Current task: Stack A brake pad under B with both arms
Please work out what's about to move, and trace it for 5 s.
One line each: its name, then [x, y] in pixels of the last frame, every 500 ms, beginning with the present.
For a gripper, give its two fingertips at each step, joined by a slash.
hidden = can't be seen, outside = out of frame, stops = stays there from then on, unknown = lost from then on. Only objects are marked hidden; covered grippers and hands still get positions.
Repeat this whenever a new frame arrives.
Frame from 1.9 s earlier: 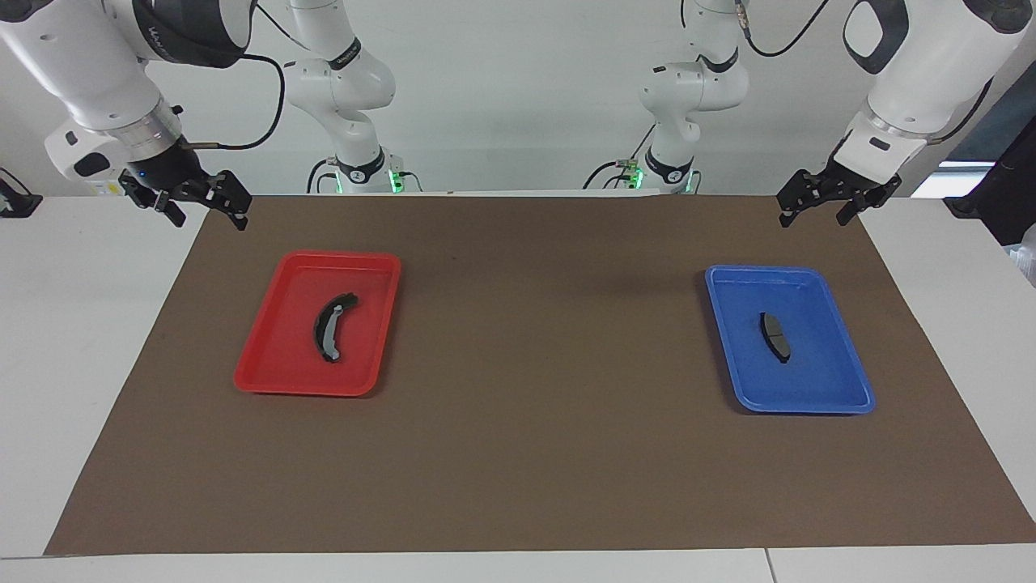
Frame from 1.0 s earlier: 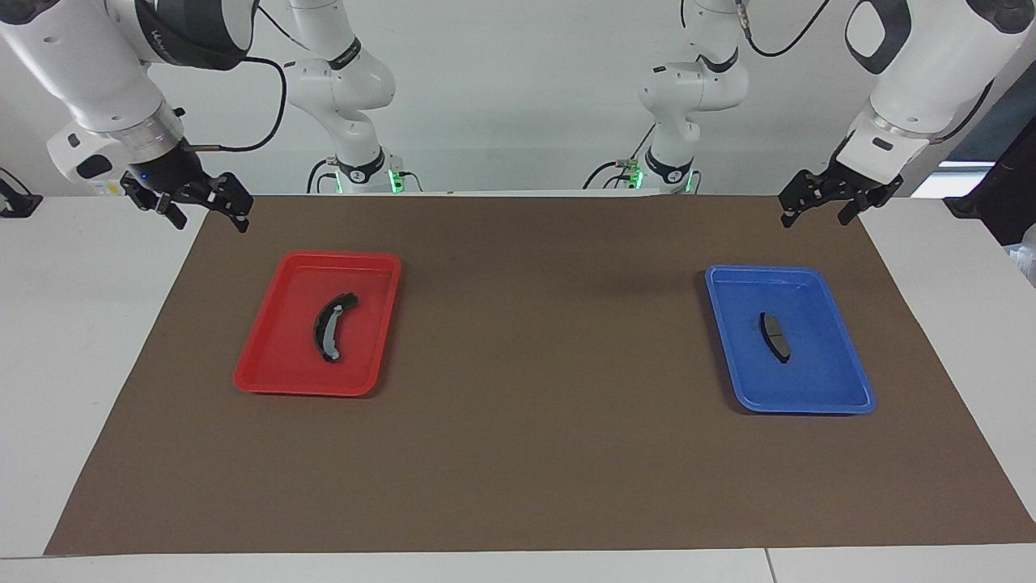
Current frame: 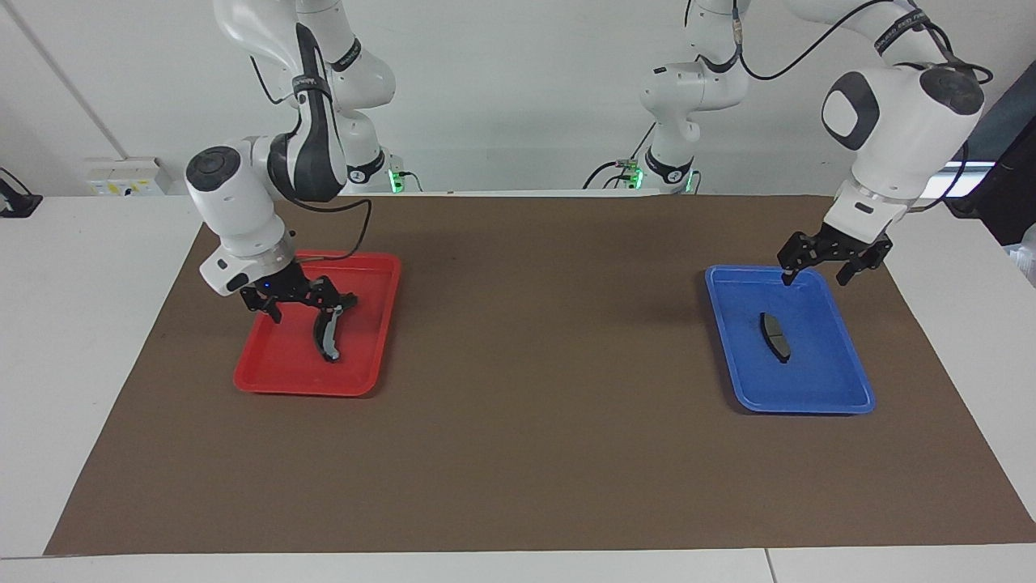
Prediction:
curved black and grey brake shoe: [332, 327] [332, 327] [332, 327] [329, 325] [319, 321] [322, 315] [331, 310] [340, 309] [347, 309] [357, 309] [420, 304]
small dark brake pad: [775, 337] [775, 337] [775, 337] [775, 337] [776, 337] [776, 334] [701, 331] [610, 327] [578, 328] stops
robot's left gripper: [792, 283]/[843, 283] [779, 330]/[824, 329] [760, 339]/[800, 339] [760, 333]/[794, 333] [767, 331]/[783, 331] [775, 325]/[792, 325] [698, 325]/[715, 325] [596, 322]/[612, 321] [562, 327]/[578, 326] [556, 328]/[595, 326] [652, 322]/[697, 318]
robot's right gripper: [281, 322]/[329, 320] [304, 330]/[348, 329] [309, 333]/[345, 332] [312, 332]/[332, 331] [302, 327]/[323, 325] [302, 321]/[324, 318] [315, 316]/[337, 312] [319, 315]/[341, 312] [323, 315]/[346, 312] [324, 315]/[347, 312] [398, 306]/[421, 303]

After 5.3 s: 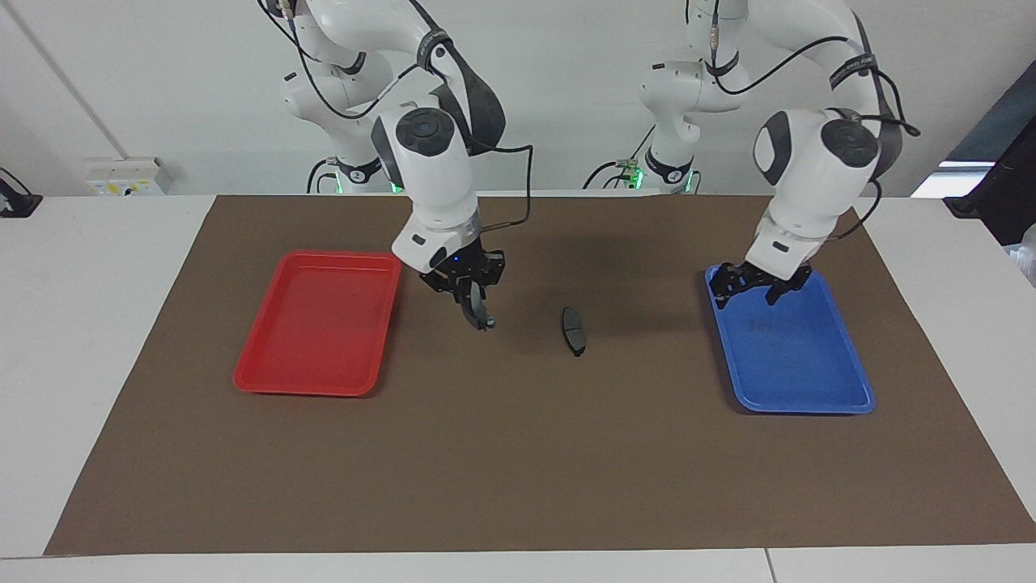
curved black and grey brake shoe: [476, 298] [562, 314] [570, 316] [567, 321] stops
robot's left gripper: [724, 305]/[770, 301] [802, 247]/[851, 242] [806, 218]/[857, 213] stops
robot's right gripper: [457, 300]/[479, 297] [543, 322]/[563, 319] [551, 324]/[570, 321] [548, 332]/[567, 328] [547, 335]/[566, 331] [548, 333]/[567, 329] [545, 334]/[573, 328] [529, 331]/[575, 322] [385, 315]/[440, 315] [235, 273]/[292, 276] [167, 206]/[226, 208]

